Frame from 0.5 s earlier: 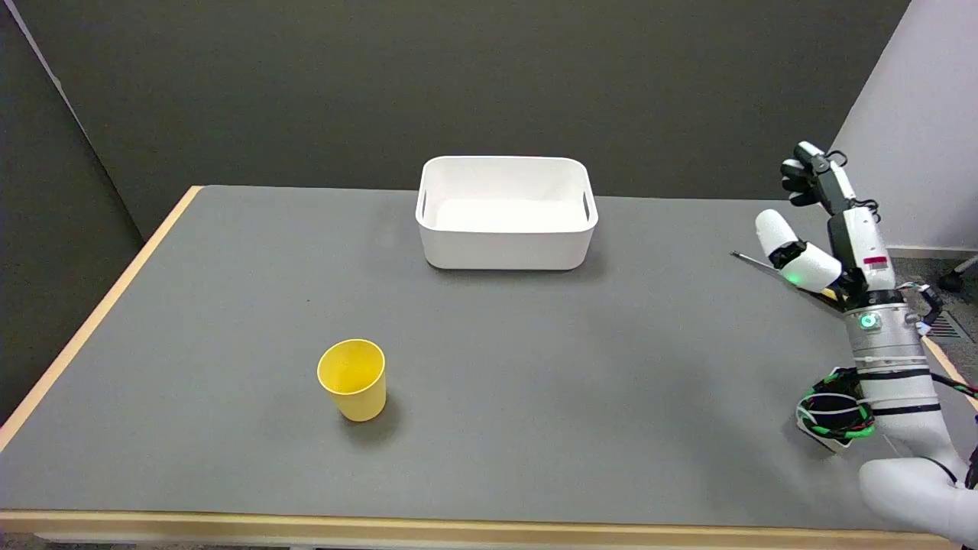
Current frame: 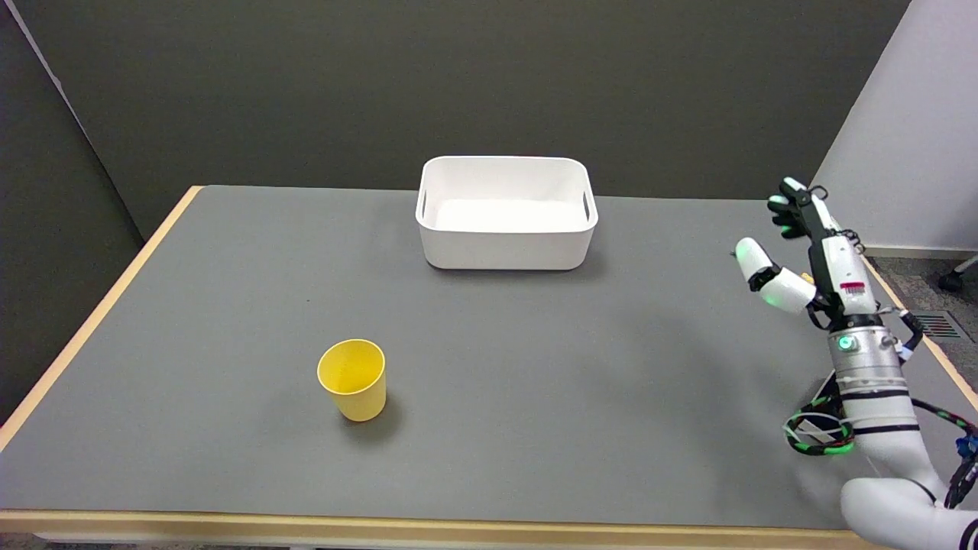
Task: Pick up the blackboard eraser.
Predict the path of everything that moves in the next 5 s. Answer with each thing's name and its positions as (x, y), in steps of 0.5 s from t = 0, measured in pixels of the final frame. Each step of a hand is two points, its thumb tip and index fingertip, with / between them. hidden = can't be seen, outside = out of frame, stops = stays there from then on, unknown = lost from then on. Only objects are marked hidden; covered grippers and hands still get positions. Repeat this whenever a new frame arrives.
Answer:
white five-fingered robot hand: (744, 244)/(773, 203) (749, 250)/(803, 208) (753, 256)/(833, 213) (763, 286)/(862, 246) (777, 333)/(889, 297) (792, 380)/(917, 348) (793, 388)/(916, 361) (795, 395)/(913, 371) (799, 397)/(904, 372) (802, 399)/(895, 372) (804, 400)/(889, 373)

